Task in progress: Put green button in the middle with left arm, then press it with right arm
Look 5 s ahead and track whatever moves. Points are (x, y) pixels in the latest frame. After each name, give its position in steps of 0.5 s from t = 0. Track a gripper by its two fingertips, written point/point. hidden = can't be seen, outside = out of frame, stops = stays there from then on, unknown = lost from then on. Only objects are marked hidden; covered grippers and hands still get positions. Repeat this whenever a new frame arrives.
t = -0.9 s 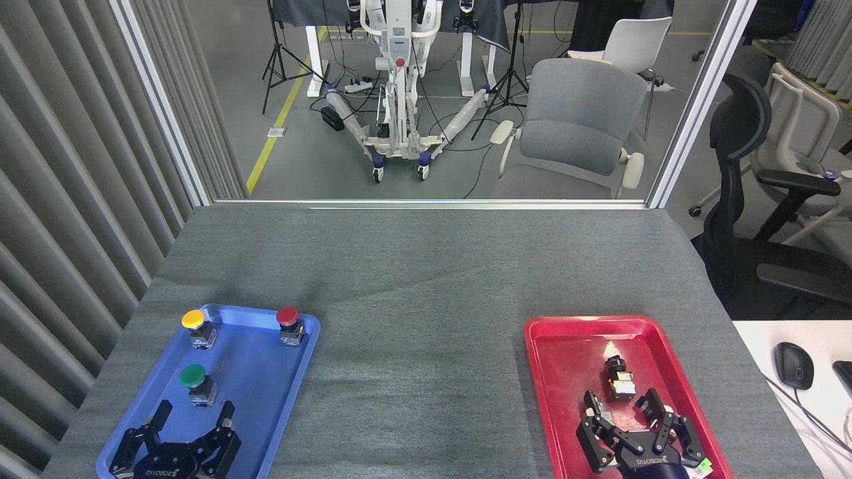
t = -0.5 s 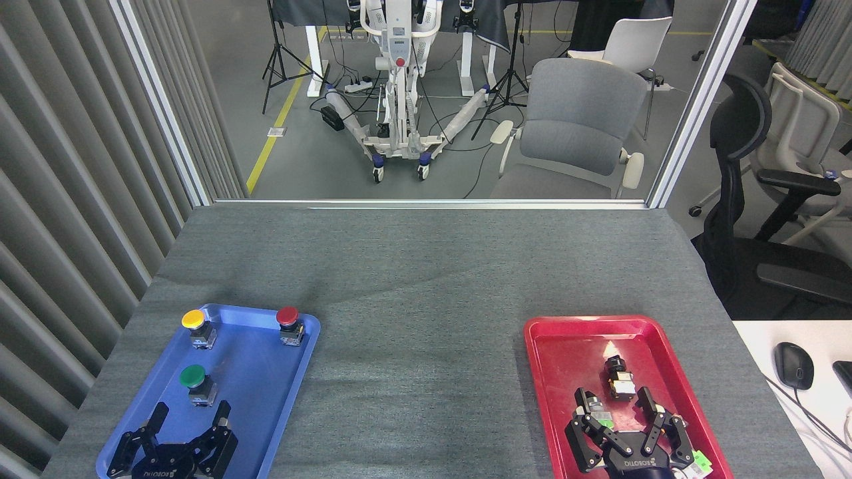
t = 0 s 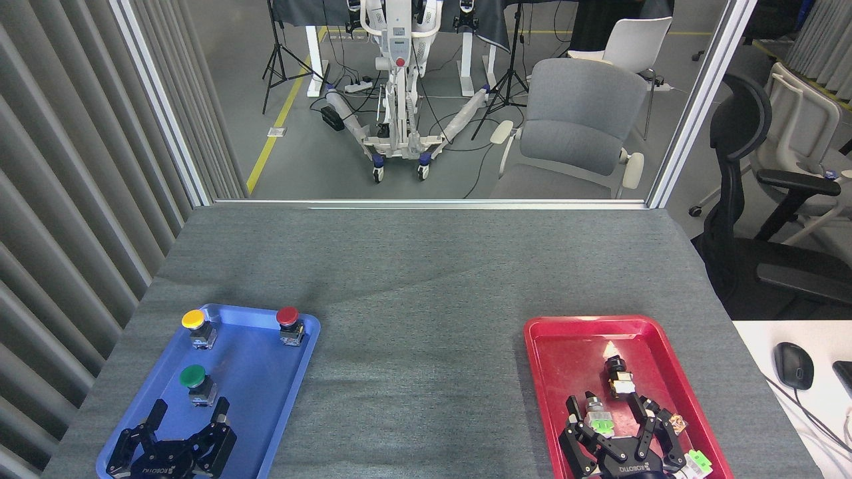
green push button: (198, 386) (198, 386) (198, 386) (198, 386) (198, 386) (198, 386) (212, 386) (262, 354) (409, 362) (423, 387) (423, 390)
robot's left gripper: (163, 398)/(219, 395) (158, 400)/(215, 397) (158, 402)/(215, 399) (172, 398)/(224, 395) (175, 391)/(225, 386) (183, 381)/(220, 377) (217, 384)/(217, 384) (270, 347)/(270, 347) (416, 358)/(416, 358) (425, 383)/(427, 384) (404, 377)/(443, 404)
robot's right gripper: (629, 395)/(572, 399) (623, 405)/(565, 405) (620, 403)/(561, 404) (616, 405)/(558, 406) (611, 407)/(553, 409) (606, 405)/(549, 407) (607, 407)/(550, 410) (611, 404)/(552, 407) (618, 409)/(559, 412) stops

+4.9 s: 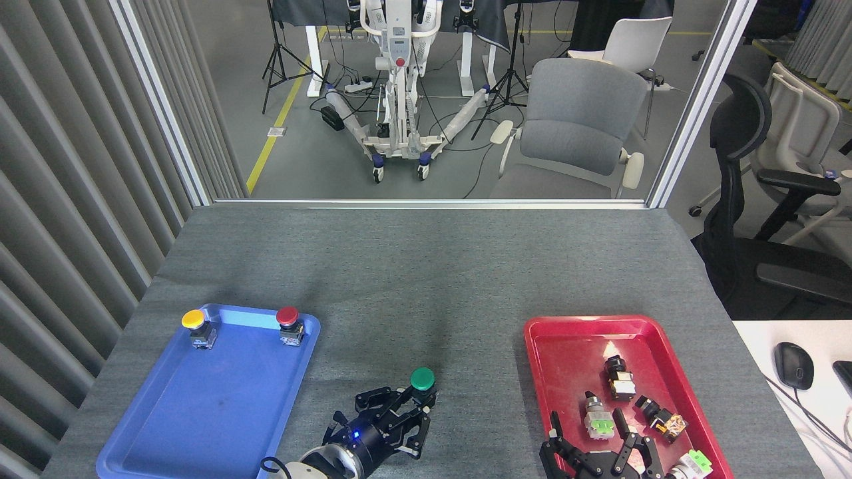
robot's left gripper: (403, 377)/(441, 404) (381, 365)/(420, 392) (201, 350)/(251, 355) (173, 354)/(225, 356) (133, 347)/(188, 345) (110, 342)/(167, 337) (92, 338)/(150, 332) (67, 353)/(130, 349) (129, 352)/(186, 351) (141, 352)/(197, 353) (141, 353)/(197, 353)
robot's right gripper: (615, 411)/(556, 414) (603, 412)/(545, 415) (531, 387)/(491, 394) (448, 376)/(448, 376) (411, 366)/(411, 366) (416, 378)/(416, 378) (417, 364)/(417, 364) (498, 357)/(446, 366) (592, 393)/(539, 394) (637, 407)/(580, 406) (653, 393)/(595, 391)

